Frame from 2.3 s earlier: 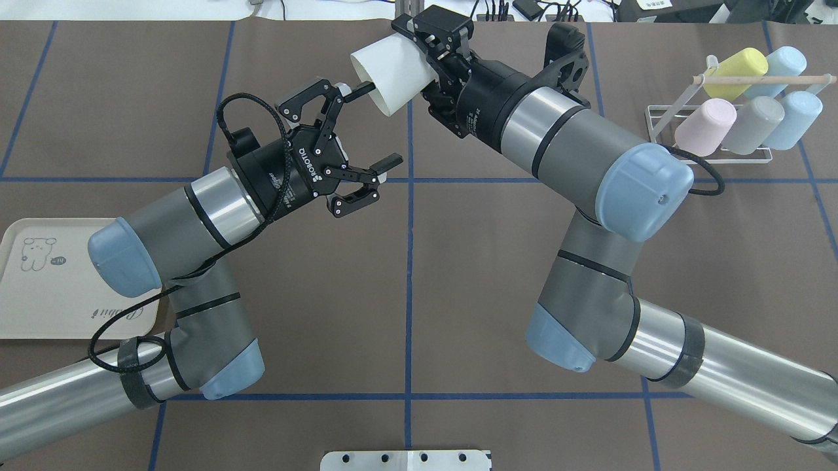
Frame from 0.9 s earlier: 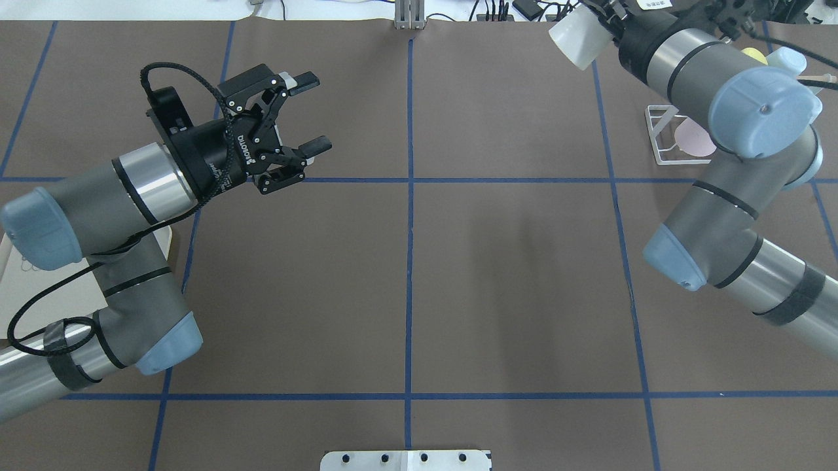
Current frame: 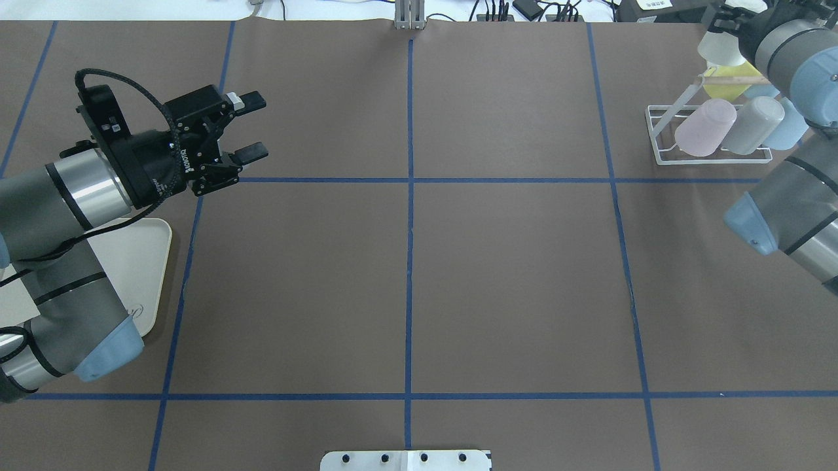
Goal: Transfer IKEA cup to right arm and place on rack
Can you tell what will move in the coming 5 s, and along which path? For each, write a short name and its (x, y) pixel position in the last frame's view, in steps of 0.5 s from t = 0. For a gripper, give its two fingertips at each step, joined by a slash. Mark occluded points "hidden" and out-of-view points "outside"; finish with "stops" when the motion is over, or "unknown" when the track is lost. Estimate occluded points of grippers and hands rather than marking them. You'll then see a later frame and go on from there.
white cup: (723, 44) (726, 39) (708, 58) (697, 69) stops
robot's left gripper: (265, 145)/(263, 100) (263, 146)/(261, 102) (263, 148)/(261, 105) (263, 149)/(261, 105) (262, 150)/(261, 107) (216, 149)/(227, 119) (97, 119)/(128, 117) outside/(12, 100) outside outside outside
robot's right gripper: (714, 8)/(753, 14) (718, 1)/(757, 5) (698, 32)/(735, 34) (696, 40)/(735, 42) (690, 36)/(742, 36) (731, 2)/(784, 2) (829, 21)/outside outside outside outside outside

